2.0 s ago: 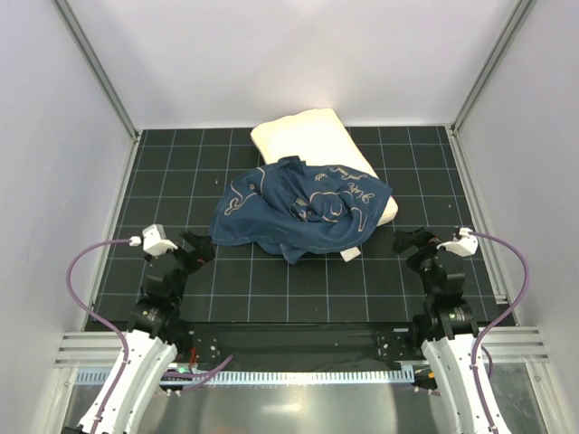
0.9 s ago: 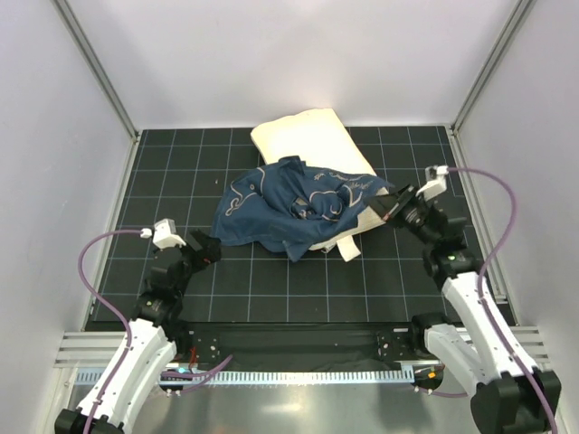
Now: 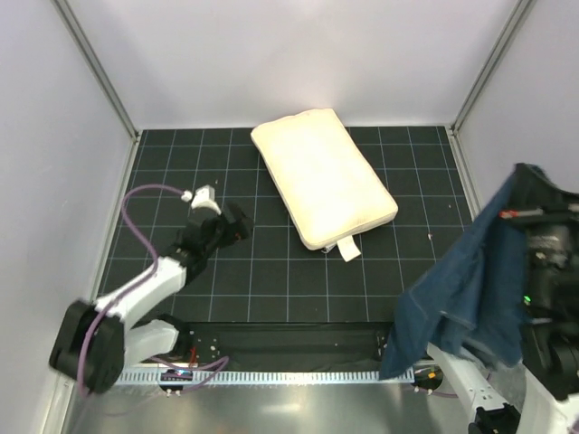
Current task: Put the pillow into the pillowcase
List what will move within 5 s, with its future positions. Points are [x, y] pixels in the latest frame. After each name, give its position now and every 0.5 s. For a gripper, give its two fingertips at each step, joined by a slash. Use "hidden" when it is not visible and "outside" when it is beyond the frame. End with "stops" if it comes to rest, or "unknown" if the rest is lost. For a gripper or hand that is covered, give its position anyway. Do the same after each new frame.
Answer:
cream pillow: [323, 178] [323, 178] [289, 185] [231, 192] stops
blue embroidered pillowcase: [470, 286] [426, 271] [422, 274] [413, 273] [369, 232] [360, 210] [366, 206] [374, 197] [370, 195] [363, 202] [366, 207]
robot's left gripper: [230, 232]/[251, 215] [273, 189]/[288, 171] [277, 176]/[277, 176] [185, 205]/[190, 180] [223, 181]/[243, 162] [307, 213]/[332, 219] [327, 254]/[349, 269] [316, 256]/[316, 256] [234, 190]/[234, 190] [245, 192]/[245, 192] [266, 161]/[266, 161]
robot's right gripper: [518, 161]/[518, 161] [469, 173]/[469, 173] [463, 174]/[463, 174] [405, 159]/[406, 159] [368, 143]/[368, 143] [379, 122]/[380, 122] [386, 117]/[386, 117] [423, 102]/[424, 102] [464, 109]/[465, 109] [485, 150]/[485, 150] [447, 155]/[447, 156]

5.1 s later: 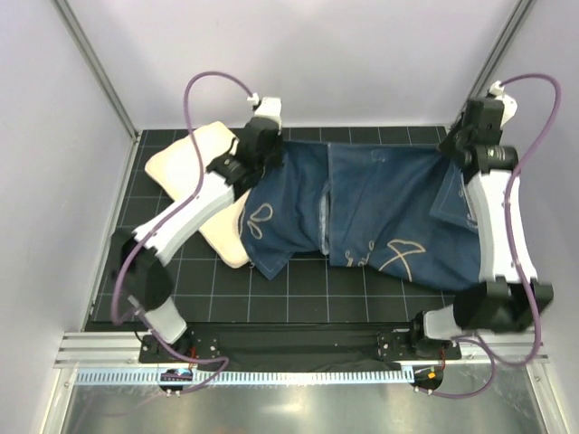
cream pillow: [227, 193] [227, 193] [227, 193] [227, 193] [227, 193] [227, 193] [227, 193] [212, 191] [180, 192] [151, 187] [149, 179]
blue embroidered pillowcase: [367, 208] [354, 196] [316, 203] [335, 251] [345, 244] [350, 233] [350, 233] [348, 236] [345, 240] stops
robot's left gripper: [275, 147]/[275, 147] [277, 139]/[277, 139] [223, 166]/[223, 166] [243, 173]/[243, 173] [285, 167]/[285, 167] [252, 154]/[280, 144] [181, 197]/[203, 175] [206, 205]/[207, 204] [153, 196]/[153, 196] [127, 175]/[127, 175] [129, 169]/[129, 169]
robot's right gripper: [449, 145]/[450, 145] [442, 117]/[442, 117] [470, 167]/[471, 167] [450, 187]/[450, 187] [427, 177]/[427, 177] [409, 139]/[430, 156] [326, 188]/[348, 192] [291, 225]/[314, 222] [299, 229]/[324, 229] [305, 228]/[332, 229] [264, 221]/[287, 220]

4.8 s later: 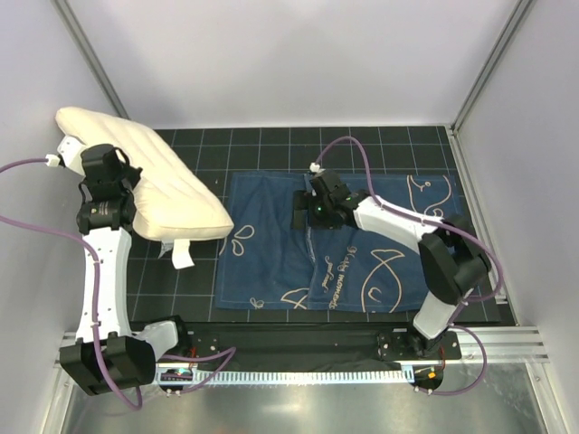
cream pillow: [146, 178] [155, 181] [152, 176] [162, 180] [211, 216] [221, 243] [209, 259] [210, 258] [209, 258] [204, 256] [202, 255]
robot's left gripper: [125, 168]/[125, 168] [133, 168]/[133, 168] [134, 164]/[134, 164] [150, 171]/[150, 171] [227, 227]/[227, 227] [226, 223]/[256, 211] [244, 239]/[274, 231] [257, 250]/[287, 245] [271, 242]/[271, 242] [261, 236]/[261, 236] [259, 236]/[259, 236]
robot's right gripper: [292, 226]/[318, 226] [240, 224]/[259, 224] [218, 235]/[237, 235] [234, 215]/[240, 216] [274, 181]/[275, 181] [282, 190]/[282, 190] [275, 213]/[281, 213] [298, 209]/[315, 209] [313, 241]/[326, 240] [312, 246]/[328, 243] [309, 248]/[325, 245]

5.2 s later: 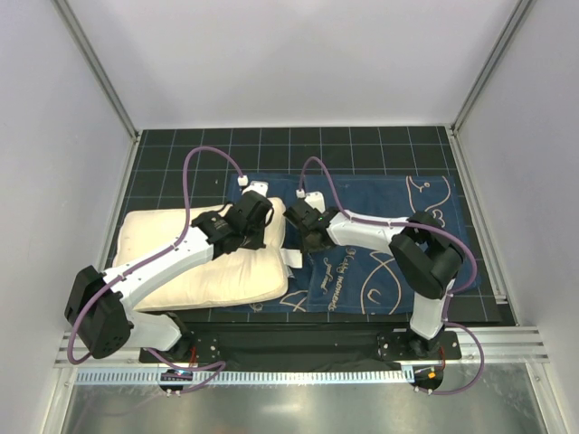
cream pillow: [202, 255] [202, 255] [216, 245] [234, 238] [240, 244] [244, 246] [231, 248] [222, 248] stops
blue embroidered pillowcase: [345, 243] [345, 243] [345, 243] [346, 242] [350, 241] [351, 242] [342, 243] [335, 245] stops
robot's left gripper: [259, 237]/[259, 237] [259, 237]/[259, 237] [269, 206]/[269, 206] [293, 216]/[293, 216] [301, 225]/[301, 225] [307, 233]/[307, 233] [299, 237]/[299, 237] [279, 234]/[279, 234] stops
robot's right gripper: [309, 247]/[323, 245] [320, 241]/[321, 241] [318, 230]/[319, 230] [323, 228]/[323, 228] [329, 222]/[329, 222] [334, 223]/[334, 223] [344, 229]/[344, 229] [341, 245]/[350, 245] [313, 223]/[329, 221] [302, 232]/[319, 228] [316, 226]/[317, 226]

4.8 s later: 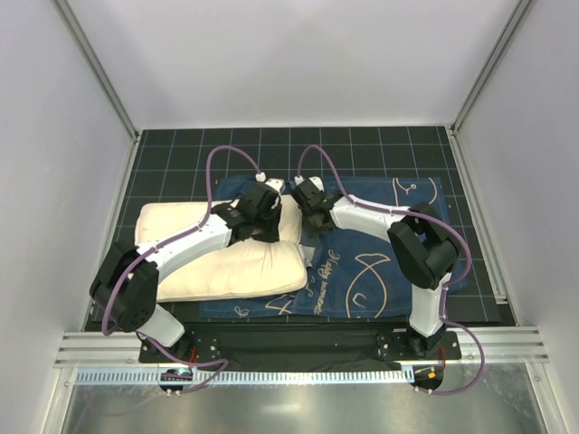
cream pillow: [220, 248] [220, 248] [220, 248] [221, 246] [222, 240] [222, 236] [226, 237] [231, 242] stops
robot's left gripper: [279, 235]/[279, 235] [279, 236]/[279, 236] [281, 237]/[281, 237] [280, 233]/[280, 233] [275, 210]/[275, 210] [278, 212]/[278, 212] [279, 214]/[279, 214] [294, 226]/[295, 226] [234, 213]/[262, 201] [195, 237]/[222, 220] [226, 234]/[226, 234]
robot's right gripper: [315, 232]/[321, 230] [310, 204]/[311, 204] [305, 199]/[306, 199] [303, 205]/[304, 205] [299, 211]/[300, 211] [300, 215]/[302, 215] [290, 205]/[291, 205] [290, 205]/[291, 206] [297, 217]/[298, 217] stops

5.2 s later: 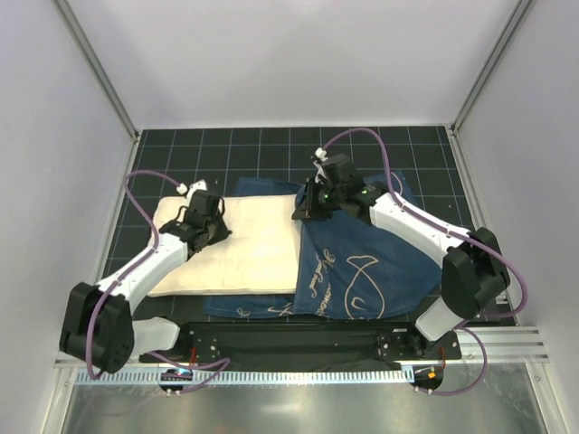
cream pillow: [234, 245] [234, 245] [235, 245] [240, 243] [256, 238] [255, 232] [258, 244] [256, 250] stops
blue embroidered pillowcase: [327, 247] [325, 243] [325, 244] [326, 245] [338, 247] [341, 248] [346, 256] stops
robot's left gripper: [226, 230]/[226, 230] [220, 225]/[245, 208] [144, 237]/[157, 208] [169, 238]/[174, 223] [206, 215]/[207, 215] [203, 196]/[203, 195] [206, 209]/[206, 208] [202, 217]/[202, 217] [202, 218]/[202, 217] [202, 218]/[202, 217] [212, 219]/[212, 219]
robot's right gripper: [293, 217]/[294, 217] [282, 207]/[283, 207] [284, 211]/[285, 211] [285, 211]/[286, 211] [288, 205]/[289, 205] [301, 208]/[302, 208] [298, 213]/[307, 212] [311, 194]/[333, 191] [305, 209]/[326, 203] [332, 210]/[333, 210] [304, 187]/[305, 187]

